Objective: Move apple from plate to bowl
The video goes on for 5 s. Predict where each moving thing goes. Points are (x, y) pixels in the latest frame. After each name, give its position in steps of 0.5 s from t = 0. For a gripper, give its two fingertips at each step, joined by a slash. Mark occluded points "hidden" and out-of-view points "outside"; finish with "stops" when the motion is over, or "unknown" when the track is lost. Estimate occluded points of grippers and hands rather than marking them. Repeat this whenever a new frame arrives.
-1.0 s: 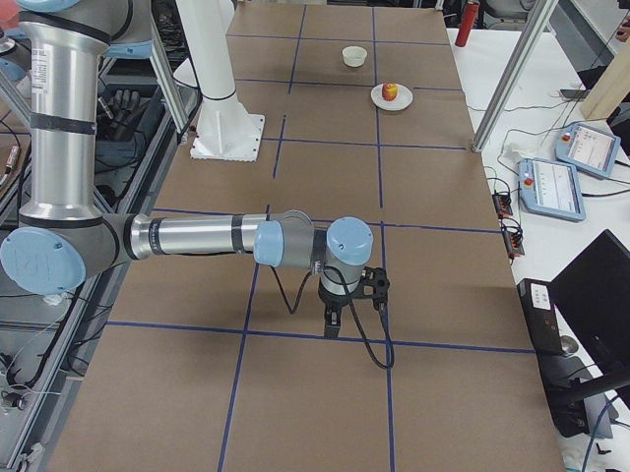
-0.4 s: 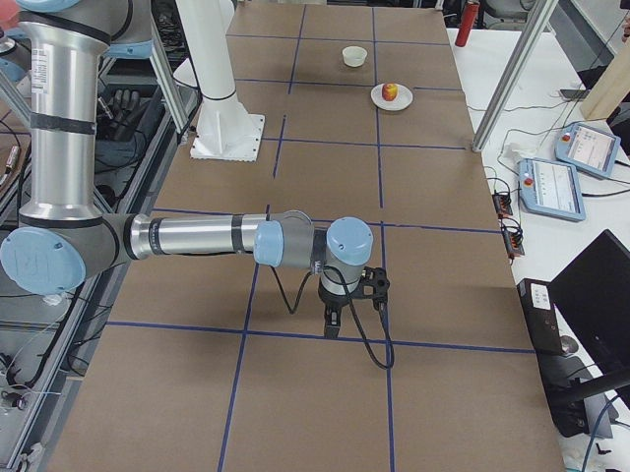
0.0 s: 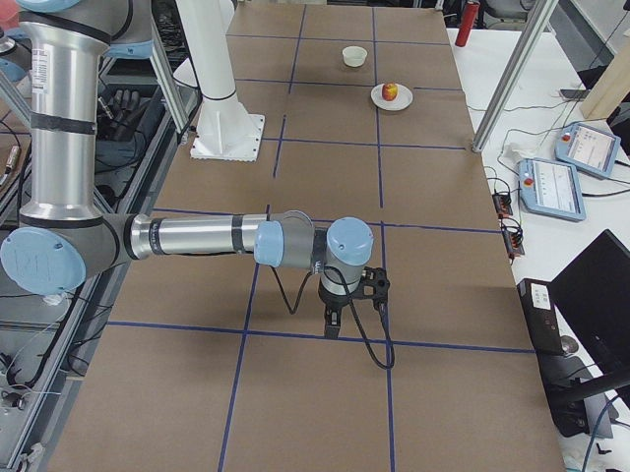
red-yellow apple: (390, 91) (390, 91) (390, 91) (390, 91) (390, 91) (390, 91) (390, 91) (390, 91) (383, 76) (377, 59) (370, 50)
robot's left gripper: outside/(357, 5) (366, 28)/(364, 36) (374, 58)/(375, 68) (385, 73)/(387, 83) (386, 79)/(388, 89) (386, 84)/(388, 94) (386, 88)/(388, 98) (385, 92)/(386, 102) (390, 86)/(391, 93) (380, 64)/(382, 70) (360, 49)/(361, 56)

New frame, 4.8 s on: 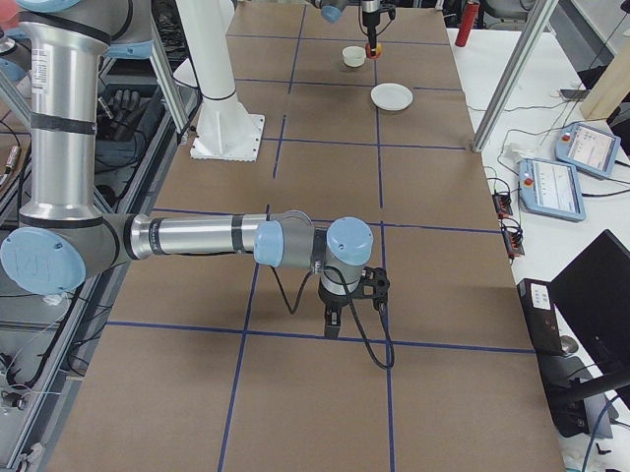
red-yellow apple: (373, 50) (366, 50) (359, 51) (354, 52) stops
robot's left gripper: (369, 54)/(370, 60) (352, 49)/(353, 56) (349, 52)/(350, 59) (350, 54)/(350, 61) (350, 51)/(350, 60) (360, 37)/(358, 47) (366, 14)/(361, 23) outside/(351, 2) outside stops

